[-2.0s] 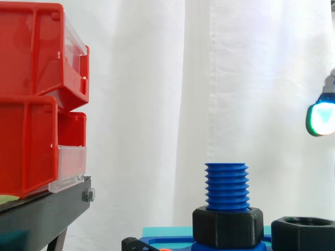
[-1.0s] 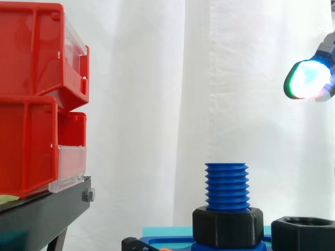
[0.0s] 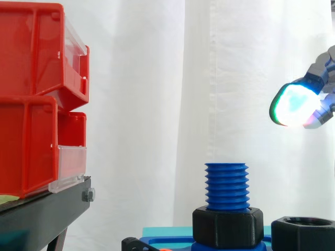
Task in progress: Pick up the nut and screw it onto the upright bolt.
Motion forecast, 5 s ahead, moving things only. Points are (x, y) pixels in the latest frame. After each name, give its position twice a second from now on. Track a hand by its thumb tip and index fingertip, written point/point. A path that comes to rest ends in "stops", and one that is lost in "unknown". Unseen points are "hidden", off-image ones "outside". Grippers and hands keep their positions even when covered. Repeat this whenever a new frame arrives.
robot hand with glowing fingertips: (334, 139)/(284, 121) (334, 145)/(285, 127) (334, 164)/(285, 145) (334, 182)/(286, 162) (334, 196)/(285, 175) (334, 204)/(281, 182) (334, 203)/(281, 181) (334, 203)/(284, 182) (334, 200)/(287, 179) (334, 201)/(295, 181) (334, 220)/(311, 201)

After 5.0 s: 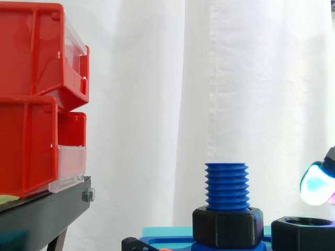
black hex nut: (306, 236) (306, 236) (306, 236) (306, 236) (306, 236) (306, 236) (306, 236) (306, 236) (305, 236) (302, 235) (288, 233)
robot hand with glowing fingertips: (334, 220)/(311, 201) (334, 215)/(305, 195) (334, 214)/(301, 192) (334, 215)/(296, 195) (334, 220)/(289, 205) (332, 224)/(284, 206) (334, 231)/(283, 208) (334, 241)/(282, 213) (334, 247)/(283, 221) (326, 243)/(279, 222) (313, 238)/(276, 225)

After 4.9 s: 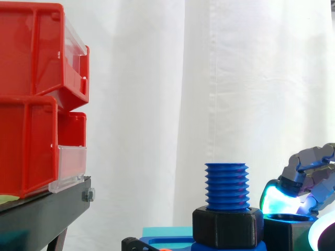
black hex nut: (289, 233) (286, 232) (289, 234) (308, 232) (321, 200) (312, 164) (271, 120) (230, 77) (228, 107) (227, 135) (228, 146)
robot hand with glowing fingertips: (314, 238)/(276, 225) (308, 234)/(274, 222) (312, 238)/(282, 228) (334, 235)/(291, 219) (334, 203)/(303, 192) (321, 165)/(295, 160) (286, 119)/(259, 122) (250, 73)/(222, 84) (249, 107)/(216, 107) (252, 136)/(214, 131) (253, 147)/(213, 141)

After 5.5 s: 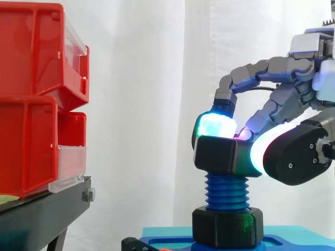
black hex nut: (229, 156) (228, 157) (227, 157) (227, 157) (227, 157) (228, 157) (224, 157) (223, 156) stops
robot hand with glowing fingertips: (254, 158)/(213, 151) (253, 158)/(211, 151) (252, 156)/(210, 151) (252, 156)/(211, 151) (252, 155)/(211, 150) (252, 153)/(212, 152) (242, 122)/(219, 148) (244, 121)/(220, 160) (247, 120)/(222, 172) (241, 98)/(199, 161) (229, 47)/(170, 126)

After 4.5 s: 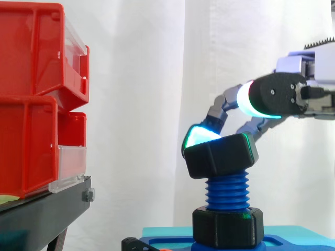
black hex nut: (221, 155) (221, 155) (221, 155) (221, 155) (228, 156) (232, 162) (228, 163) stops
robot hand with glowing fingertips: (241, 98)/(199, 161) (229, 47)/(170, 126) (228, 41)/(163, 129) (236, 65)/(170, 158) (234, 74)/(181, 162) (232, 71)/(198, 162) (230, 68)/(215, 157) (226, 74)/(225, 158) (236, 63)/(234, 143) (245, 54)/(226, 128) (239, 29)/(191, 105)

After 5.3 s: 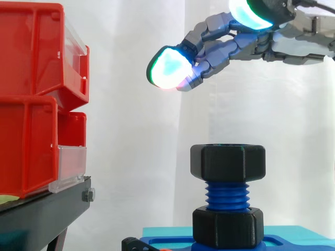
robot hand with glowing fingertips: (233, 3)/(163, 84) (239, 15)/(163, 102) (244, 28)/(163, 120) (249, 41)/(163, 138) (251, 55)/(165, 150) (254, 66)/(174, 157) (254, 79)/(193, 164) (255, 93)/(211, 170) (250, 78)/(204, 158) (245, 55)/(191, 141) (239, 33)/(177, 124)

